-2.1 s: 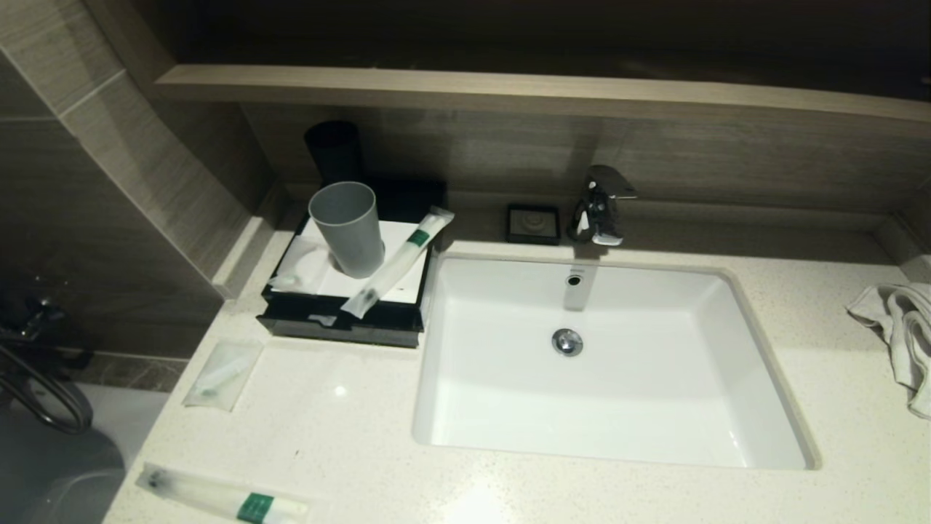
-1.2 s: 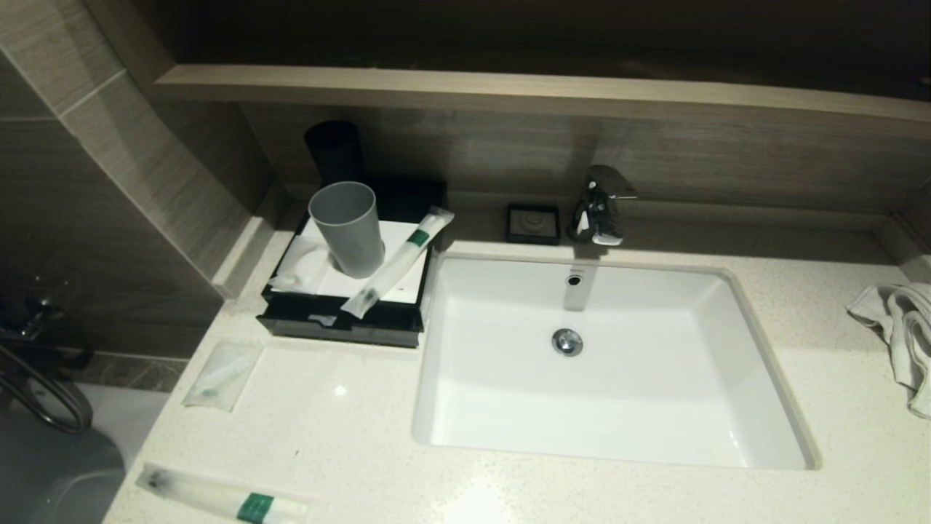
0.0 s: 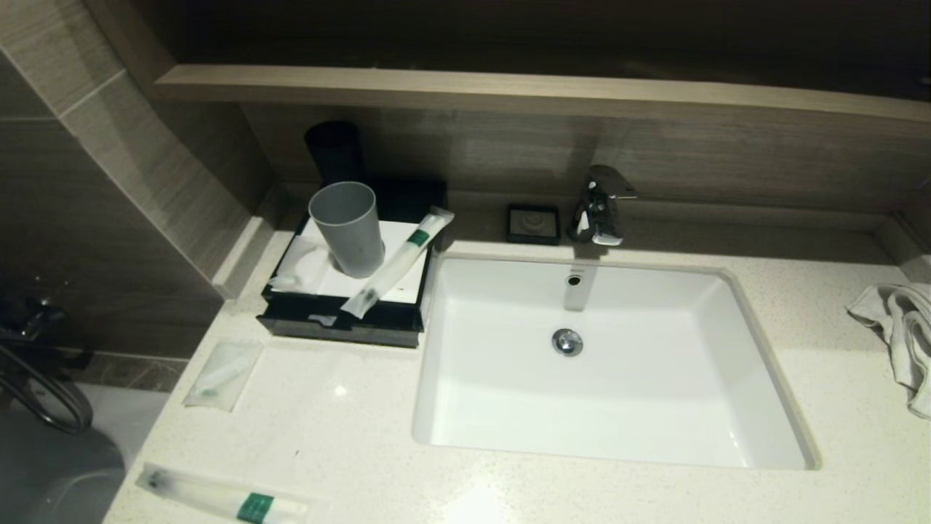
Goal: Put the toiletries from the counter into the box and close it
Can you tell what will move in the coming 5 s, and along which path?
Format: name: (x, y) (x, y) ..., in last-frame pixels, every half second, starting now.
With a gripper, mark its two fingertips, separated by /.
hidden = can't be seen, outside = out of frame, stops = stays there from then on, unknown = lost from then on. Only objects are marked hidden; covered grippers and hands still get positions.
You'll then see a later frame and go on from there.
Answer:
robot's left gripper: outside outside outside outside outside outside outside outside (80, 367)/(82, 368) (209, 327)/(212, 328) (268, 320)/(270, 320)

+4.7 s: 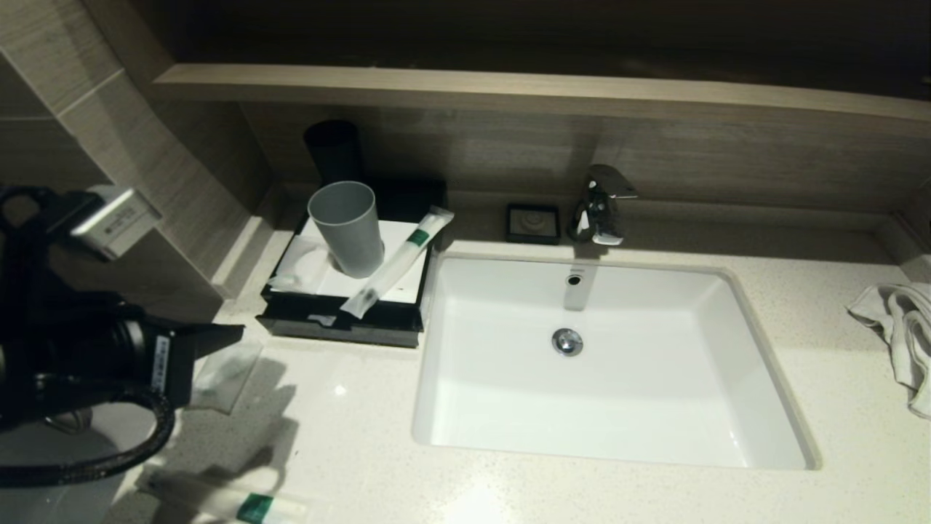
robot's left gripper: (233, 327)/(235, 328) (282, 320)/(284, 320) (305, 329)/(307, 329) (319, 329)/(321, 329) (323, 327)/(324, 327) (325, 327)/(326, 327) (331, 321)/(332, 321) (329, 324)/(331, 324) (336, 316)/(338, 316) stops

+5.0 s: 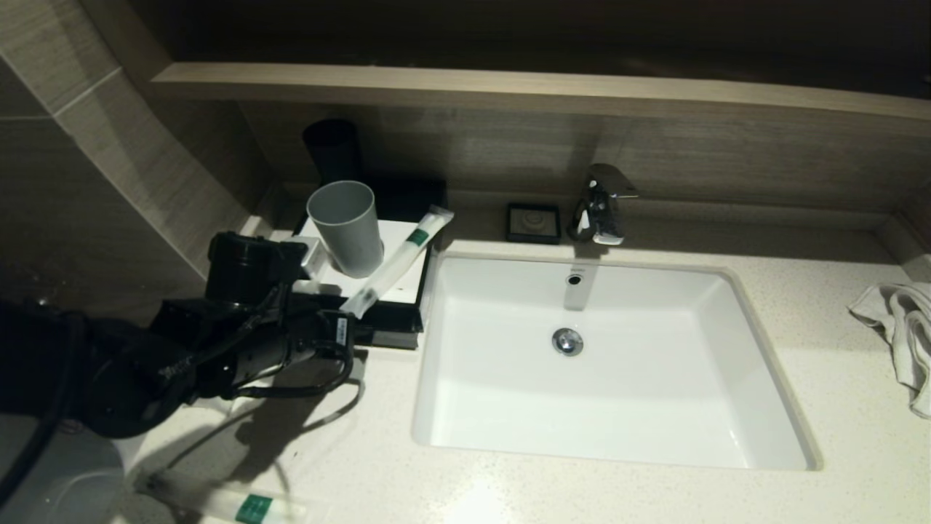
black box drawer: (346, 303) (344, 313) (341, 322) (339, 328) (337, 333) (336, 337) (335, 341) (333, 345) (332, 349) (330, 355) (328, 361)
wrapped comb with green label: hidden hidden (333, 313) (330, 320) (328, 326) (327, 328) (326, 331) (324, 335) (323, 339) (320, 345) (318, 352)
robot's left gripper: (341, 321)/(342, 321) (336, 333)/(338, 333) (329, 345)/(331, 345) (326, 353)/(327, 353) (322, 358)/(324, 358) (320, 363)/(322, 364) (317, 370)/(318, 370) (313, 376)/(315, 376) (309, 382)/(311, 382) (304, 391)/(306, 391) (299, 401)/(301, 401)

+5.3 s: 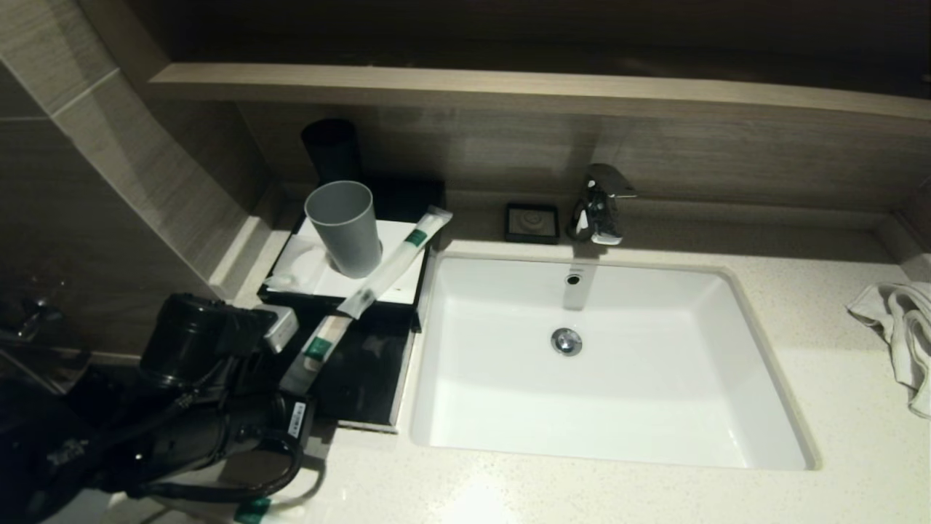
robot's left gripper: (295, 406)/(297, 406) (290, 413)/(292, 414) (291, 409)/(293, 410) (299, 383)/(301, 383) (303, 357)/(305, 358) (295, 347)/(297, 347) (276, 326)/(278, 326) (294, 302)/(296, 302) (330, 278)/(332, 278) (340, 267)/(342, 267) (320, 274)/(361, 279)

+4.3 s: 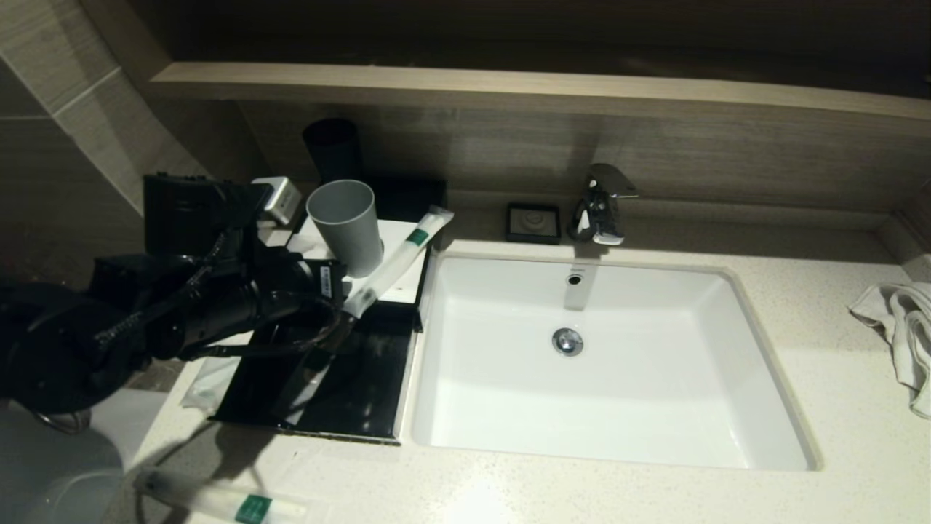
wrapped toothbrush with green label: (397, 263) (397, 263) (397, 263) (397, 263) (397, 263) (397, 263) (397, 263) (397, 263) (393, 261) (388, 259) (373, 257)
robot's left gripper: (340, 269)/(341, 269) (327, 268)/(357, 271) (326, 281)/(380, 291) (340, 280)/(402, 297) (345, 284)/(409, 302) (348, 280)/(411, 301) (343, 279)/(406, 305) (355, 283)/(392, 299) (370, 293)/(372, 293) (363, 285)/(365, 286) (350, 281)/(352, 282)

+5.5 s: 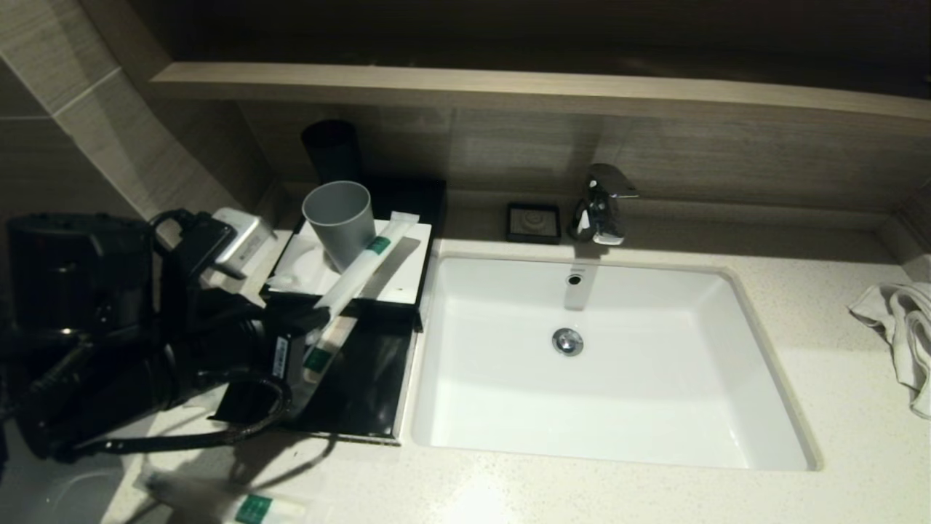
wrapped toothbrush with green label: (351, 282) (306, 316) (274, 342) (245, 389) (244, 395) (260, 379) (283, 363) (301, 350) stops
robot's left gripper: (320, 310)/(322, 311) (264, 348)/(266, 349) (219, 383)/(221, 384) (180, 435)/(182, 436) (185, 439)/(187, 440) (211, 413)/(214, 414) (253, 387)/(255, 388) (279, 367)/(281, 367) (284, 351)/(285, 351) (288, 349)/(290, 350) (270, 346)/(309, 353)

